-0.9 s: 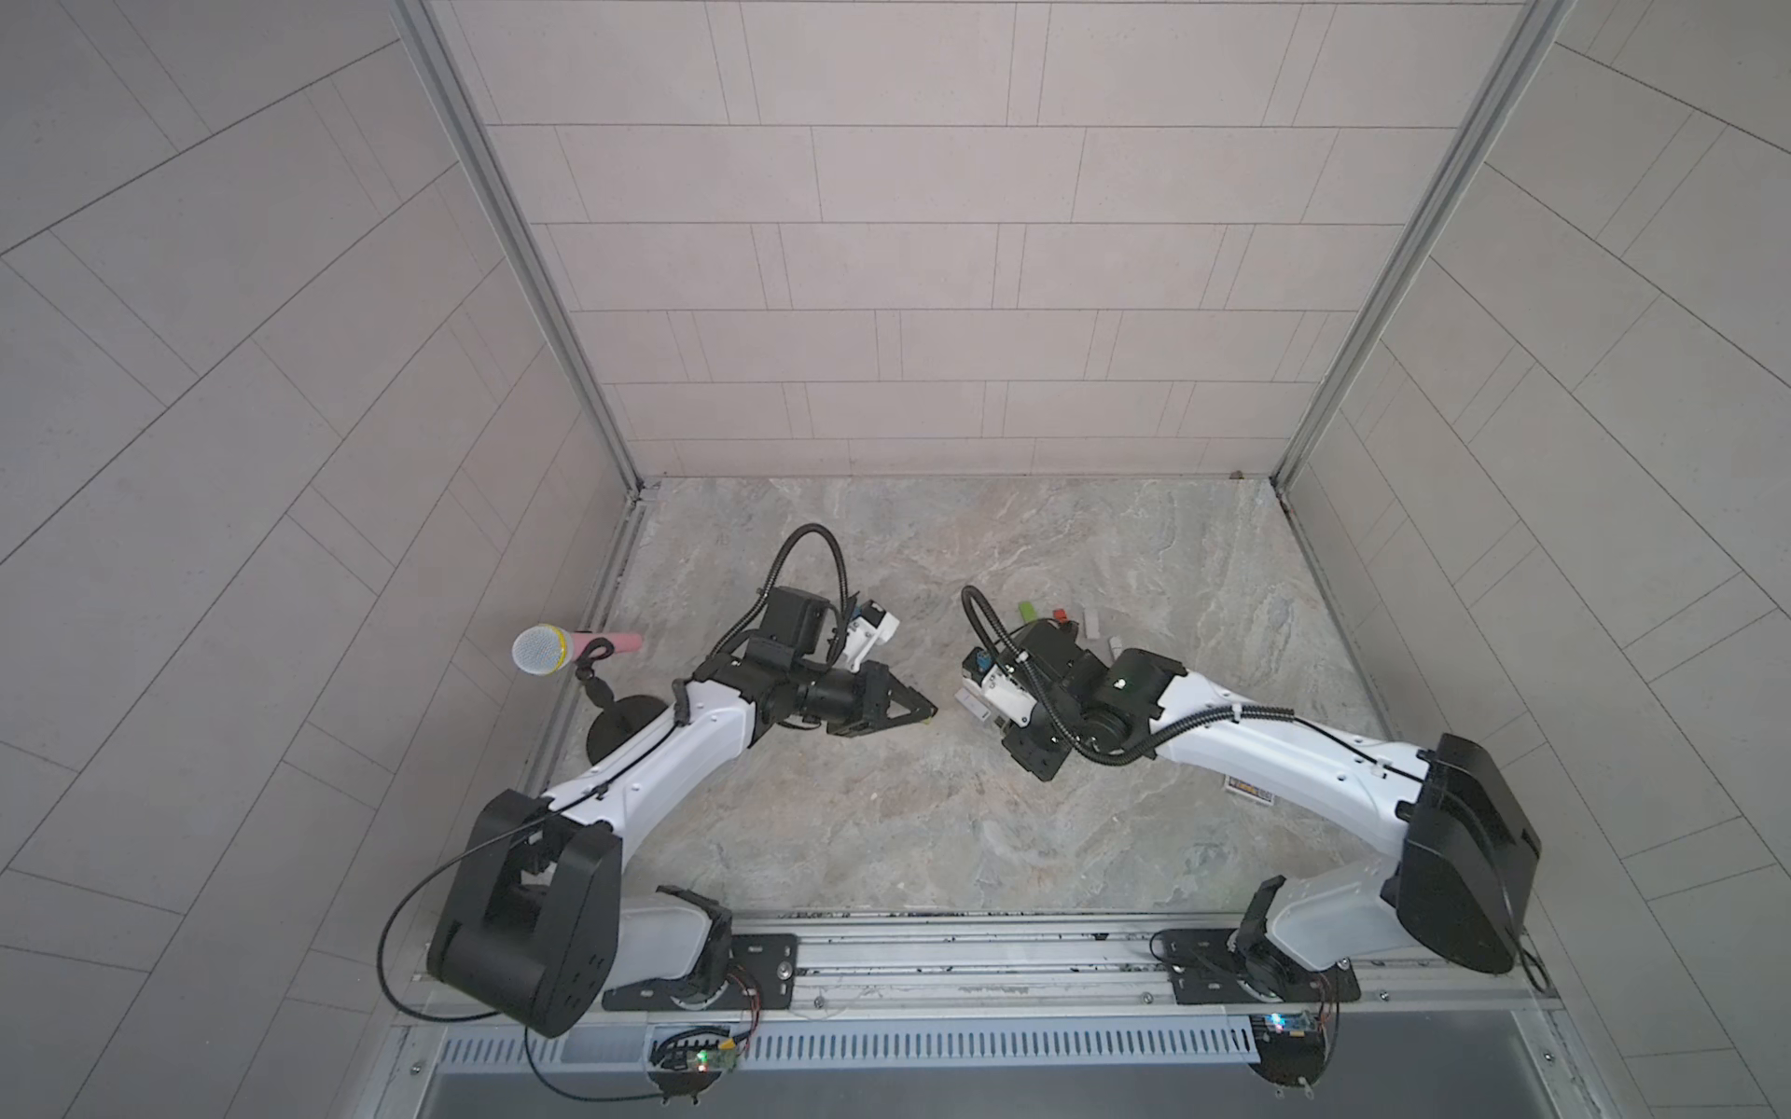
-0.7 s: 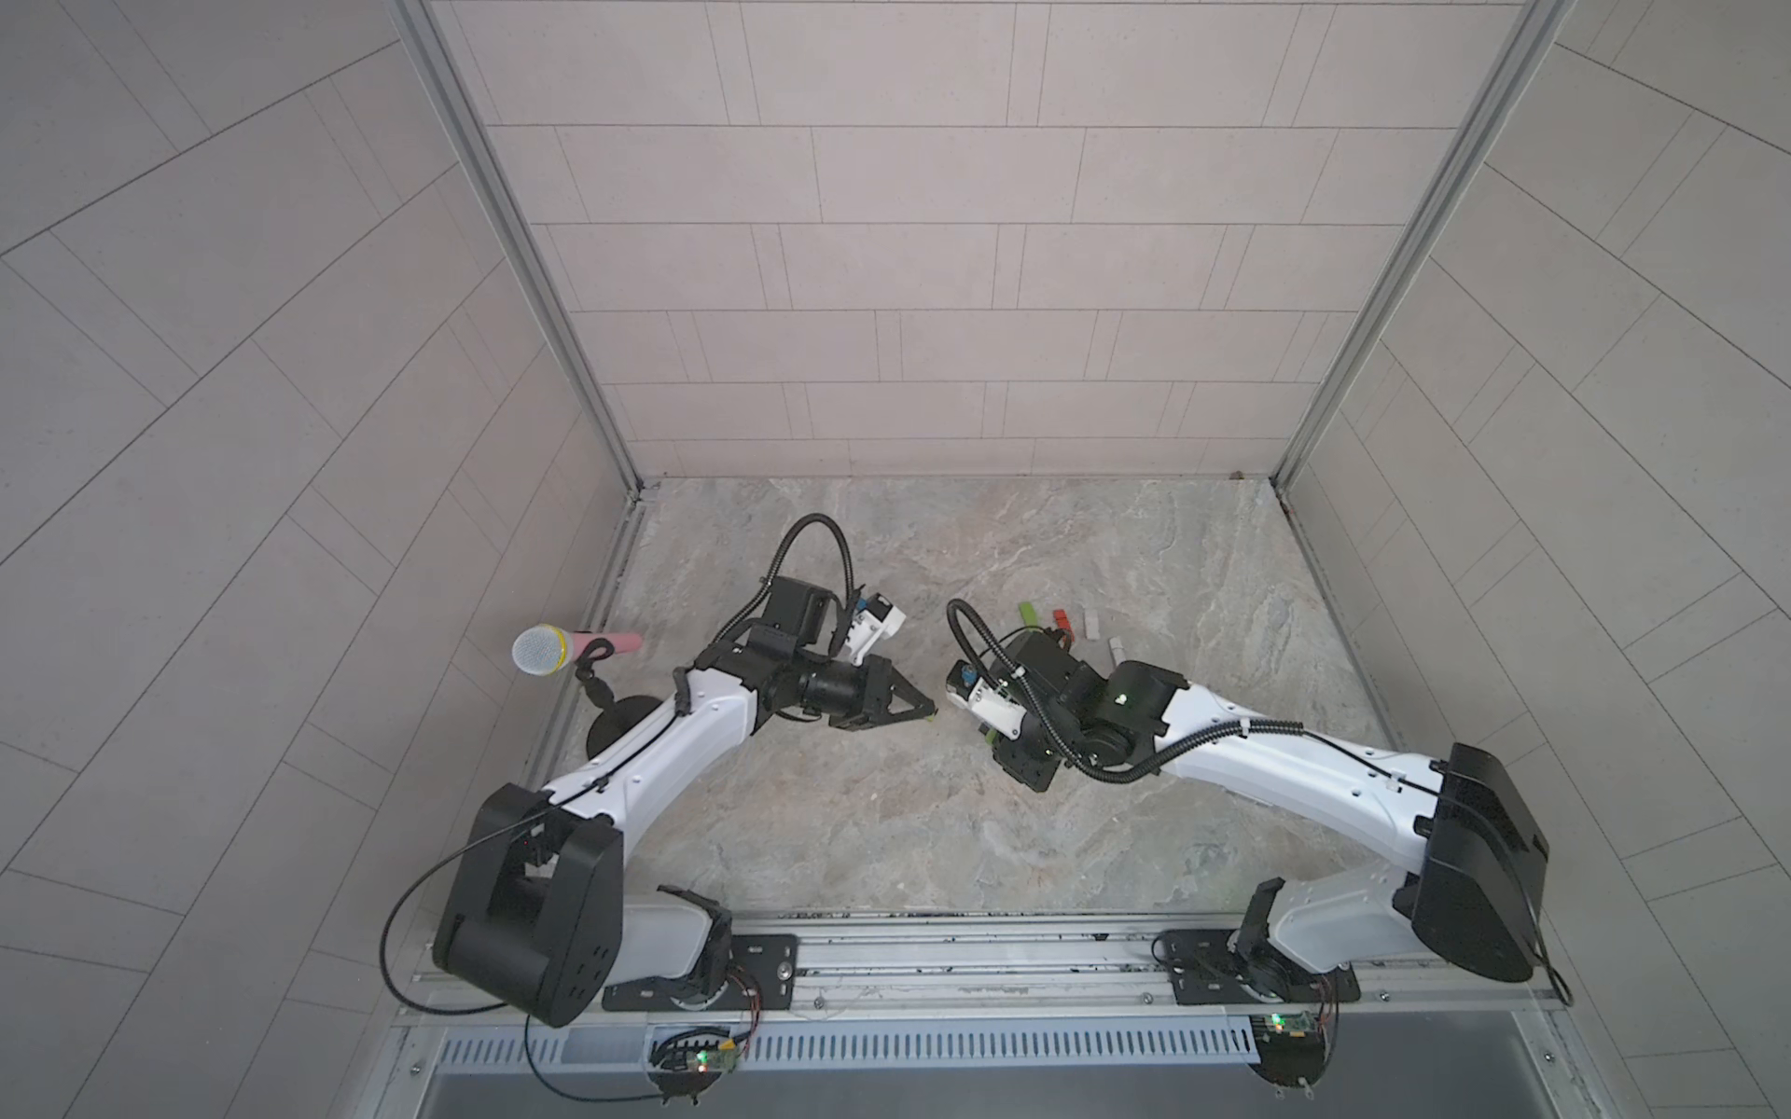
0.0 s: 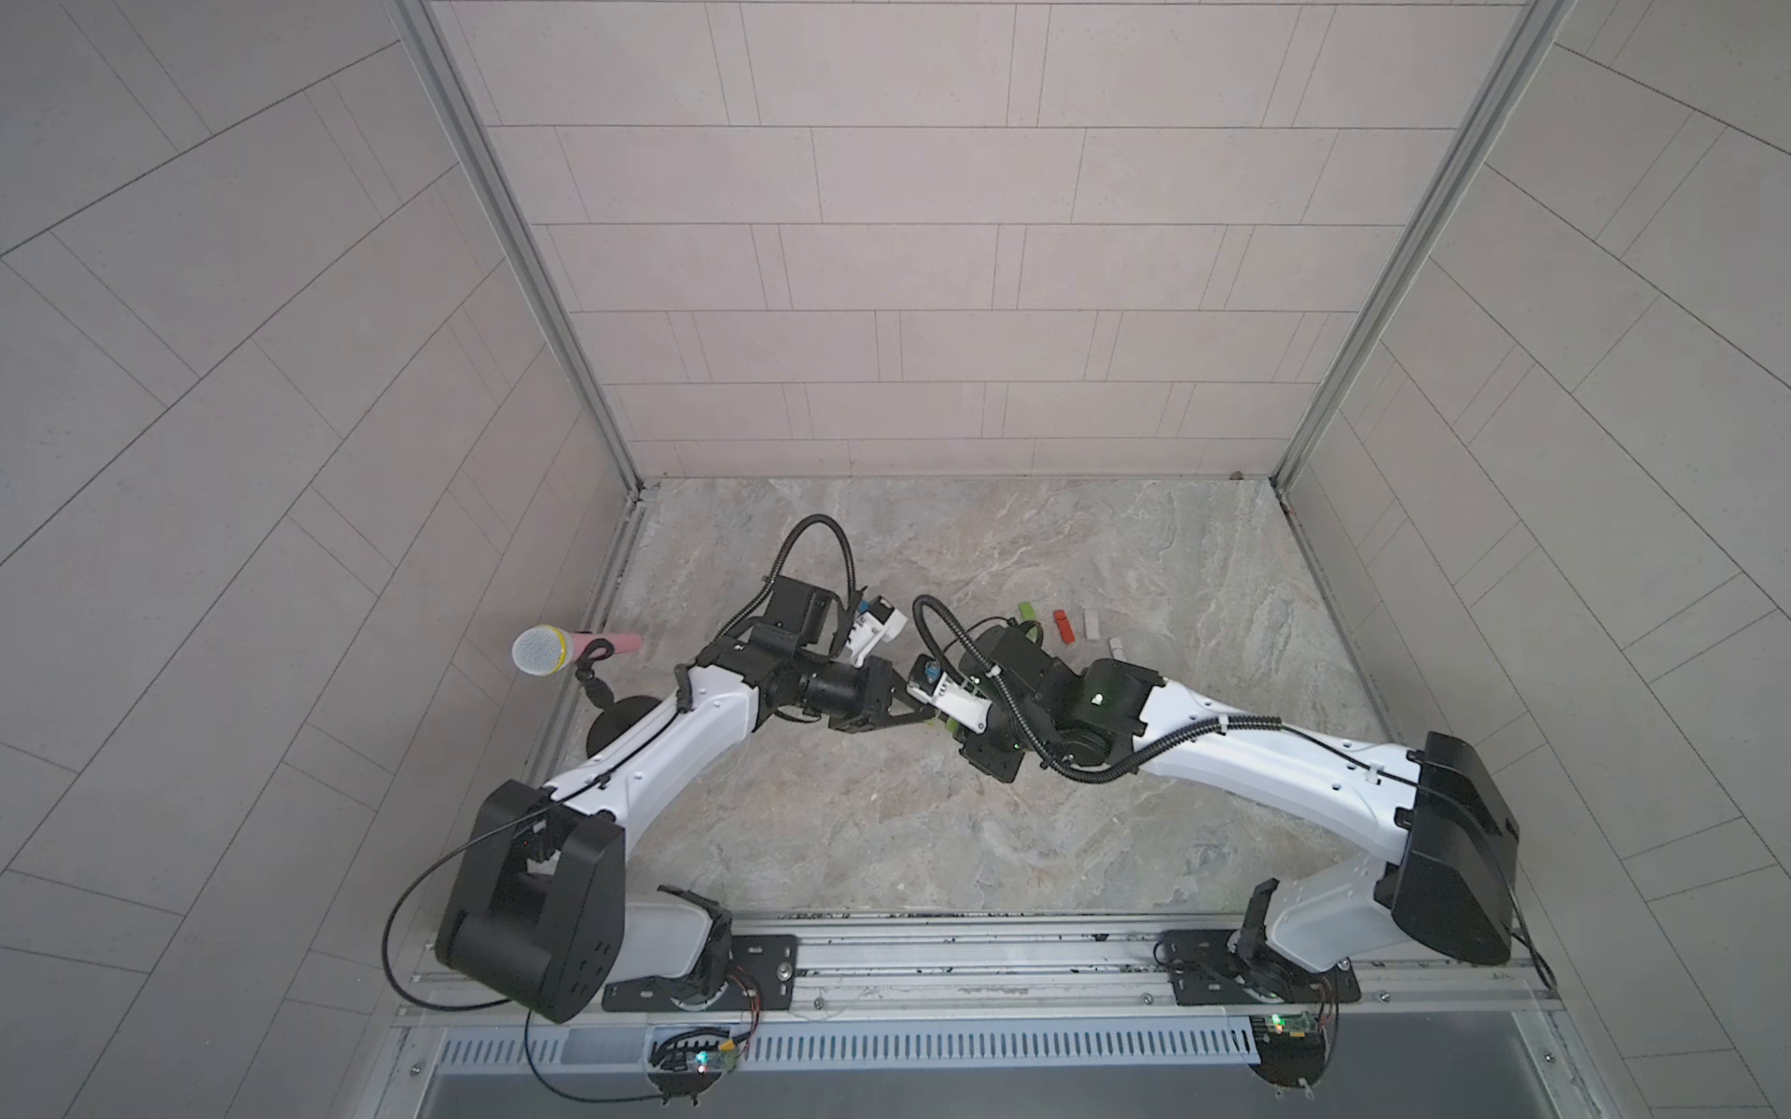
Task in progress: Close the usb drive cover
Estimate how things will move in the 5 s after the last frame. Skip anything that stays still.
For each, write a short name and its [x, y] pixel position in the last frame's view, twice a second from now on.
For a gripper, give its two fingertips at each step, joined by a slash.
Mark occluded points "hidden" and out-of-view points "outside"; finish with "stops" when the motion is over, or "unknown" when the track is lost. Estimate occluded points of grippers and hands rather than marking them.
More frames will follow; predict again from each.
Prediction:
green USB drive: [951, 725] [949, 725] [949, 725] [948, 723] [946, 722] [946, 722] hidden hidden [985, 708] [1010, 685] [1030, 694]
left gripper: [937, 713]/[935, 708] [937, 711]/[935, 705] [937, 711]/[935, 705] [936, 711]/[934, 705] [935, 711]/[933, 705] [935, 711]/[932, 704] [935, 710]/[932, 701] [937, 708]/[935, 697] [921, 677]/[921, 663] [907, 657]/[901, 646] [880, 656]/[873, 644]
right gripper: [954, 733]/[963, 722] [949, 733]/[957, 722] [949, 733]/[957, 722] [949, 732]/[957, 721] [949, 731]/[957, 720] [950, 731]/[959, 720] [959, 737]/[967, 726] [968, 744]/[977, 733] [985, 722]/[996, 711] [1005, 699]/[1019, 688] [1024, 706]/[1038, 697]

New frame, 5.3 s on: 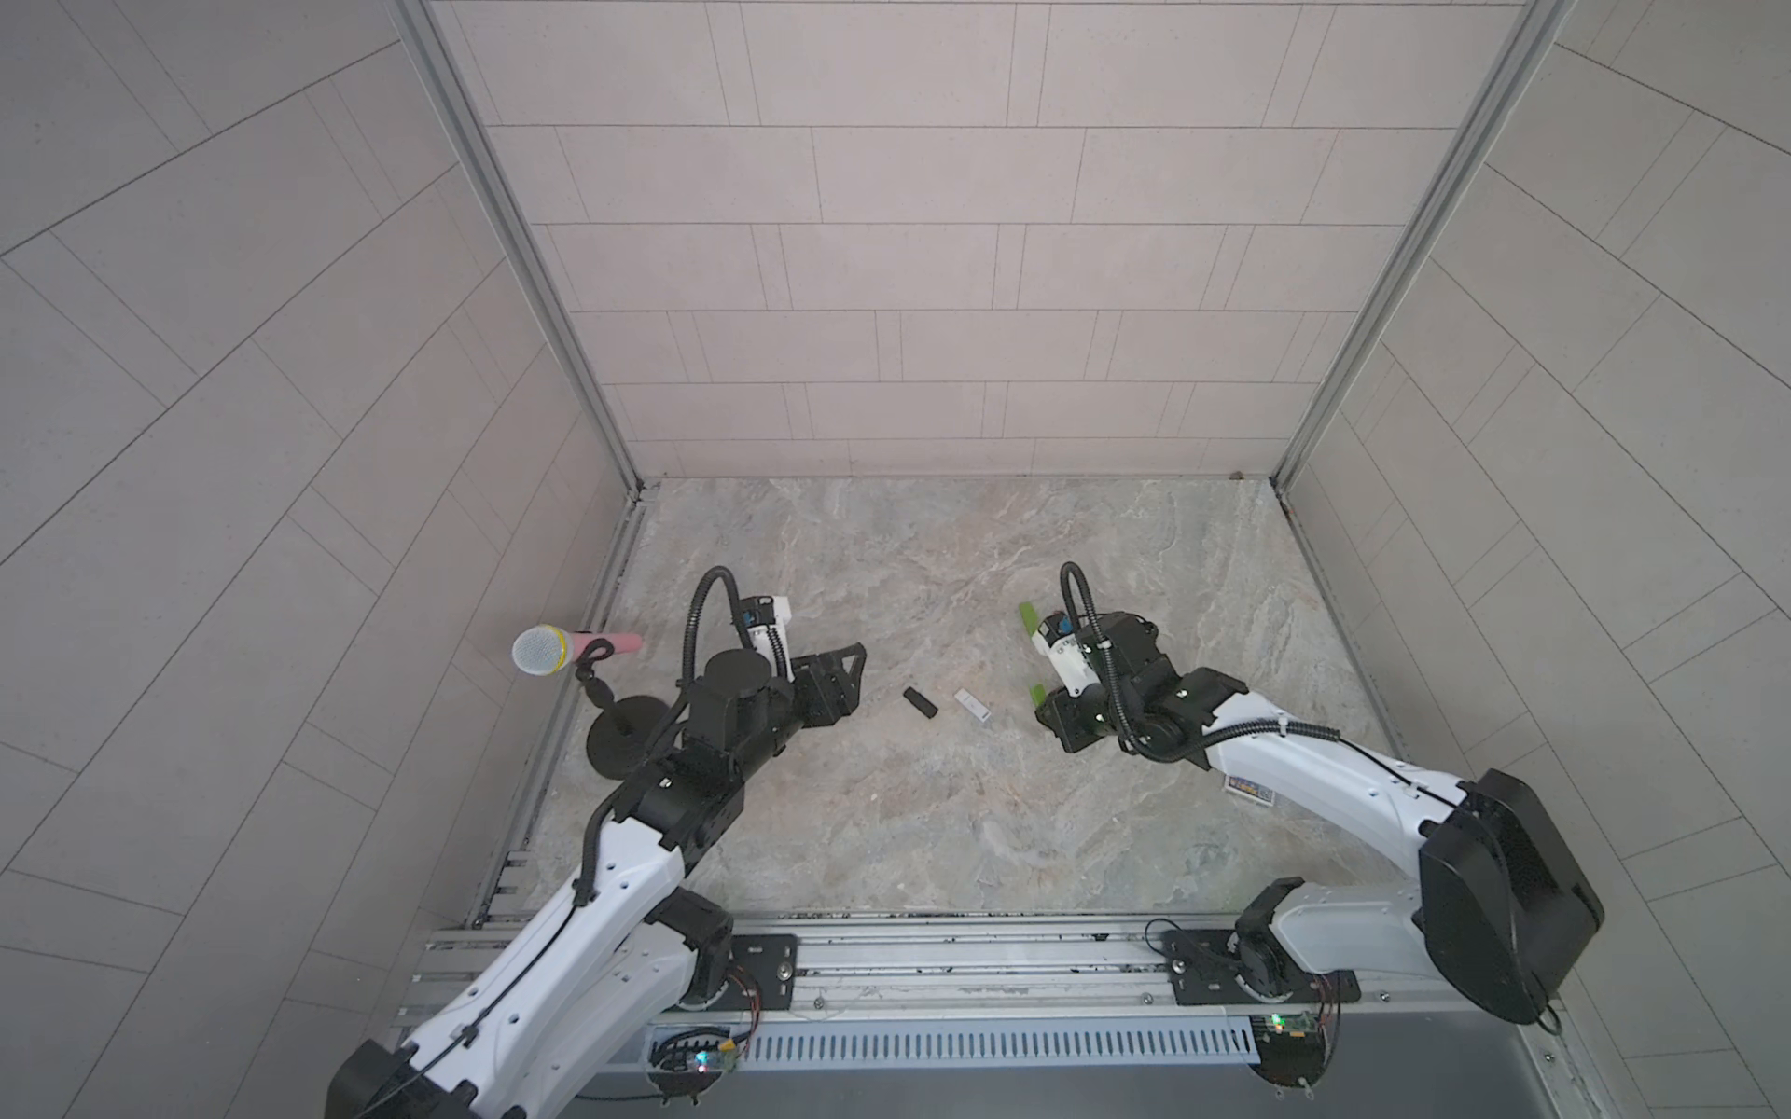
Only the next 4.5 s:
left gripper: [865, 655]/[856, 643] [850, 652]/[836, 648] [838, 659]/[819, 661] [822, 657]/[792, 659] [803, 650]/[751, 655] [785, 633]/[678, 656] [794, 634]/[688, 648] [767, 630]/[669, 648] stops
right gripper: [1035, 711]/[1049, 702] [1028, 728]/[1045, 720] [1027, 735]/[1046, 729] [1059, 689]/[1083, 684] [1103, 649]/[1145, 643] [1158, 661]/[1257, 657] [1156, 655]/[1257, 660] [1161, 632]/[1262, 642] stops

